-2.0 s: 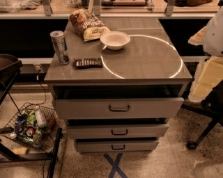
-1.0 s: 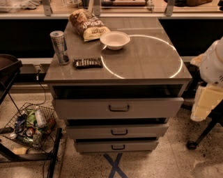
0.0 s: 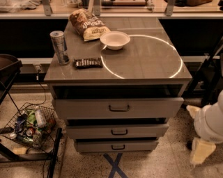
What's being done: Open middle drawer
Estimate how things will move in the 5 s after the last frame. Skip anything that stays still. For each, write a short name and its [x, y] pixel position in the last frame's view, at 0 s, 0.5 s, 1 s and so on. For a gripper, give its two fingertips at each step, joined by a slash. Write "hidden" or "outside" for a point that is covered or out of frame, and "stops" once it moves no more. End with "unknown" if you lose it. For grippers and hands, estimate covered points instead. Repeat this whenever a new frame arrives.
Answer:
robot gripper: [187, 107]/[195, 163] [178, 118]/[185, 169] [176, 122]/[183, 172] [166, 127]/[170, 173] [154, 134]/[157, 176] [146, 138]/[150, 177] [141, 141]/[145, 177] [137, 140]/[139, 175] [132, 141]/[134, 174] [134, 142]/[137, 175] [139, 142]/[143, 177]

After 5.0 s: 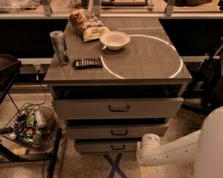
robot gripper: [139, 142]/[143, 177] [138, 140]/[144, 177] [133, 137]/[139, 174] [127, 133]/[132, 168] [121, 130]/[125, 162] [124, 130]/[128, 163] [126, 129]/[130, 163] [126, 131]/[130, 164] [126, 133]/[130, 167] [125, 134]/[129, 169] [124, 135]/[128, 169]

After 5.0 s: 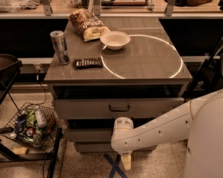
grey drawer with black handle: [117, 130] [117, 130] [118, 131] [118, 133] [118, 136] stops
robot gripper: [124, 135]/[128, 169] [123, 135]/[126, 166] [122, 138]/[124, 157] [122, 142]/[123, 148] [122, 145]/[123, 147] [123, 145]/[123, 148] [123, 145]/[124, 148] [125, 146]/[126, 148] stops

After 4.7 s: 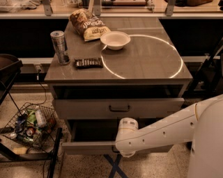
robot gripper: [125, 146]/[126, 148] [125, 146]/[126, 148] [125, 146]/[126, 148] [125, 146]/[126, 149] [126, 146]/[126, 149] [126, 143]/[126, 146] [129, 139]/[129, 141] [135, 133]/[135, 135] [142, 127]/[143, 130] [147, 124]/[148, 127] [150, 123]/[151, 126]

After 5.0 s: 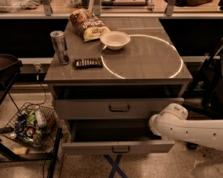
grey drawer with black handle: [118, 136] [118, 136] [118, 136] [118, 136] [118, 136] [118, 139] [119, 141] [119, 145] [119, 149] [120, 151] [120, 151]
robot gripper: [150, 123]/[151, 126] [151, 124]/[152, 127] [152, 126]/[153, 128] [153, 127]/[154, 130] [154, 131]/[155, 134] [150, 139]/[151, 142] [151, 144]/[152, 147] [156, 151]/[158, 153] [162, 159]/[164, 161] [165, 163]/[167, 165] [165, 163]/[167, 165]

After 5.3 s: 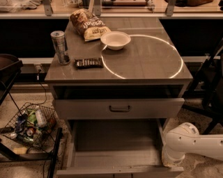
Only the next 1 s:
grey drawer with black handle: [120, 151] [120, 153] [120, 159]
robot gripper: [165, 163]/[167, 165] [164, 158]/[169, 169] [160, 144]/[175, 177]

